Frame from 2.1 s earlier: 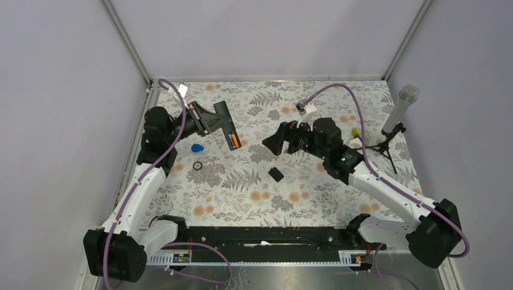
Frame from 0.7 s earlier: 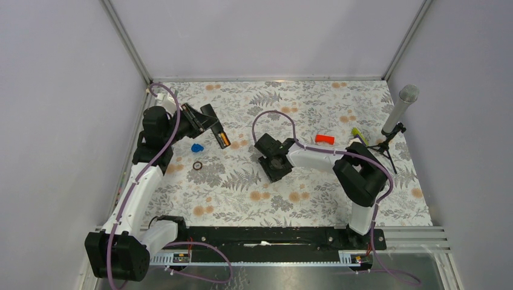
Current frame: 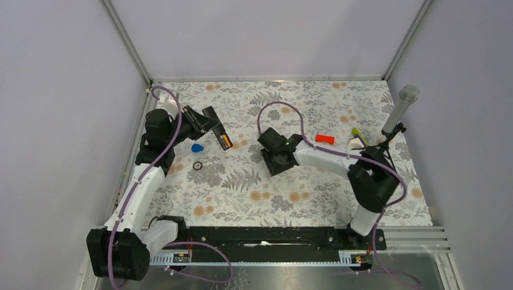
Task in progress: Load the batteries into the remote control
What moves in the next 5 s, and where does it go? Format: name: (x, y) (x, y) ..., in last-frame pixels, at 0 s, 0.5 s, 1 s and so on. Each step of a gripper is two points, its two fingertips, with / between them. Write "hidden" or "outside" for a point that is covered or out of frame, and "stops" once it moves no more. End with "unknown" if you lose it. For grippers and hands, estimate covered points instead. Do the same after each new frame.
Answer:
black remote control: (217, 128) (235, 129) (244, 131) stops
small black battery cover: hidden (262, 145) (259, 144) (254, 143) (250, 142) (249, 143) stops
robot's left gripper: (218, 122)/(219, 121) (237, 123)/(238, 122) (246, 125)/(247, 125) (246, 125)/(247, 124) (247, 124)/(249, 124) (247, 126)/(249, 125) stops
robot's right gripper: (273, 173)/(281, 169) (264, 152)/(272, 148) (257, 151)/(265, 146) (253, 151)/(261, 147) (251, 152)/(259, 148) (250, 154)/(258, 149) stops

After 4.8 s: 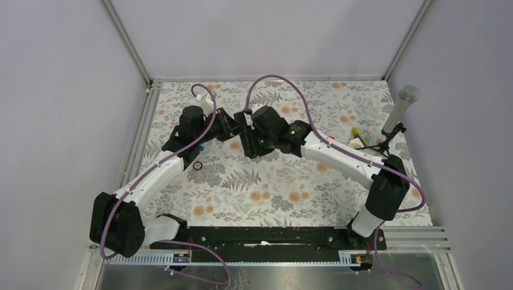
black remote control: (244, 134) (242, 132) (239, 130) (238, 126) (238, 122) (239, 120) (240, 125) (240, 130) (239, 133) (255, 135) (279, 139)
small black battery cover: (247, 146) (246, 144) (246, 142) (247, 138) (248, 133) (248, 132) (245, 140) (242, 145) (240, 149) (257, 149) (283, 149)
robot's left gripper: (247, 129)/(248, 128) (244, 127)/(245, 126) (238, 123)/(239, 121) (236, 117)/(237, 116) (238, 116)/(237, 114) (239, 110)/(238, 108) (244, 119)/(244, 118) (245, 124)/(245, 123) (244, 126)/(244, 126) (224, 121)/(236, 120) (203, 130)/(222, 125)
robot's right gripper: (246, 153)/(255, 149) (244, 150)/(254, 146) (239, 144)/(257, 138) (247, 135)/(264, 135) (244, 130)/(249, 132) (242, 126)/(245, 127) (248, 132)/(260, 129) (241, 147)/(247, 141) (237, 142)/(238, 140) (248, 141)/(249, 141) (290, 144)/(291, 143)

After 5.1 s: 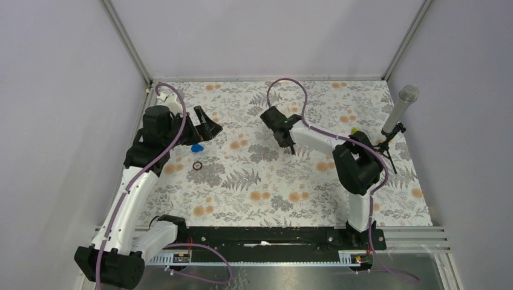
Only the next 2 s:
robot's left gripper: (202, 132)/(221, 127) (202, 134)/(222, 129) (194, 135)/(215, 129) (159, 129)/(184, 122) (148, 128)/(175, 121)
robot's right gripper: (291, 142)/(292, 142) (290, 143)/(292, 142) (275, 145)/(284, 142) (303, 111)/(330, 107) (350, 109)/(381, 109)

